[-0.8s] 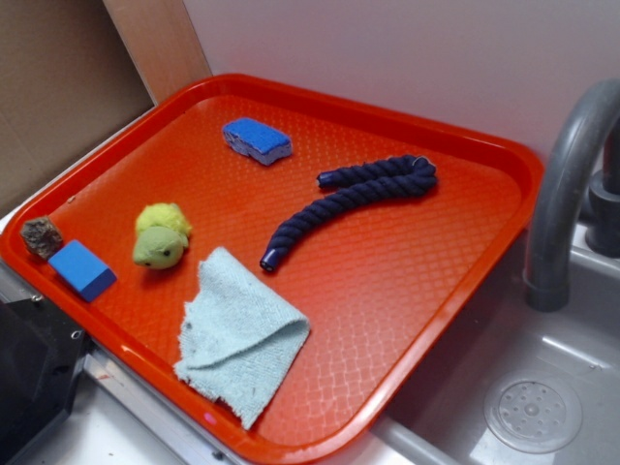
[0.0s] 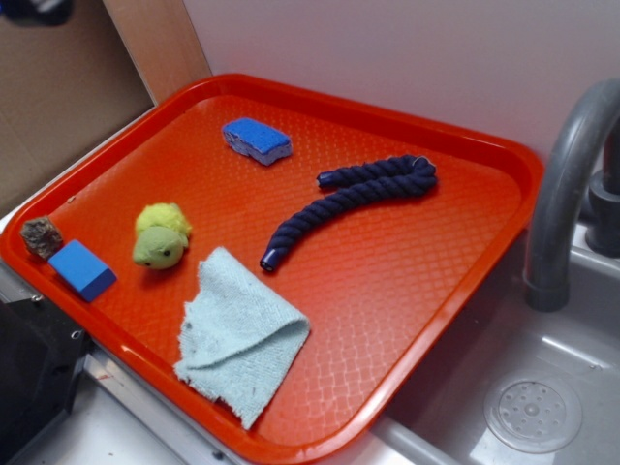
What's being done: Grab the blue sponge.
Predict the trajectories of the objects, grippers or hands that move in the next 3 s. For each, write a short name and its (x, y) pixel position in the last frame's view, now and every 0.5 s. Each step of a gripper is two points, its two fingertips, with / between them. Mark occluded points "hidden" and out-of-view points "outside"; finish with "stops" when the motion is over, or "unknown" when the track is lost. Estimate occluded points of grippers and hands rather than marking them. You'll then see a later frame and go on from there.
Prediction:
blue sponge: (257, 140) (257, 140) (257, 140) (257, 140) (250, 136) (242, 130) (237, 126)
robot's right gripper: (4, 12)/(60, 15) (134, 19)/(216, 5) (194, 58)/(271, 35) (230, 115)/(297, 94) (253, 156)/(316, 136) (256, 162)/(299, 149) (218, 118)/(265, 115)

